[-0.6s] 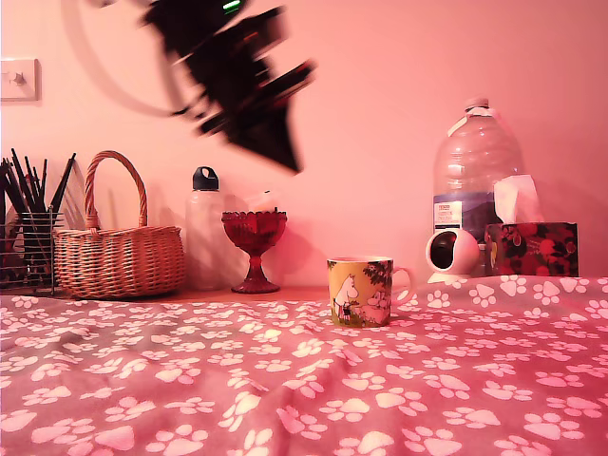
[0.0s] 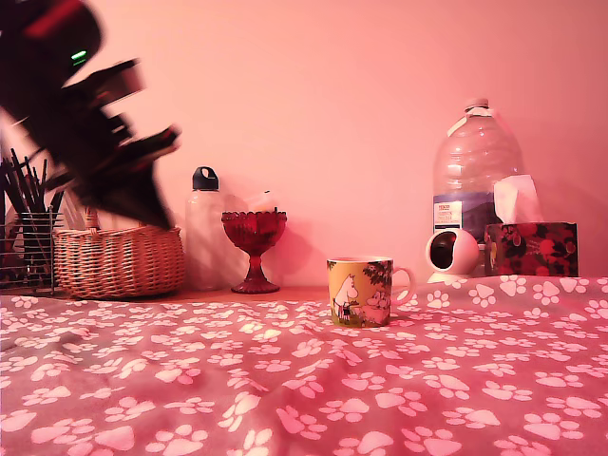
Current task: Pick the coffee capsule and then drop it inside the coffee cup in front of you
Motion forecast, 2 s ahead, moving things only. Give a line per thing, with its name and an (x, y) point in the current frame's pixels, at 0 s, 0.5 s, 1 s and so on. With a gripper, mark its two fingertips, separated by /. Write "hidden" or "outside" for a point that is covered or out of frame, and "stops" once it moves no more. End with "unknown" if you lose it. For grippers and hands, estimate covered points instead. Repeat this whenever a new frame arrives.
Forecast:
gripper: (166, 227)/(167, 227) (63, 237)/(63, 237) (24, 251)/(24, 251) outside outside

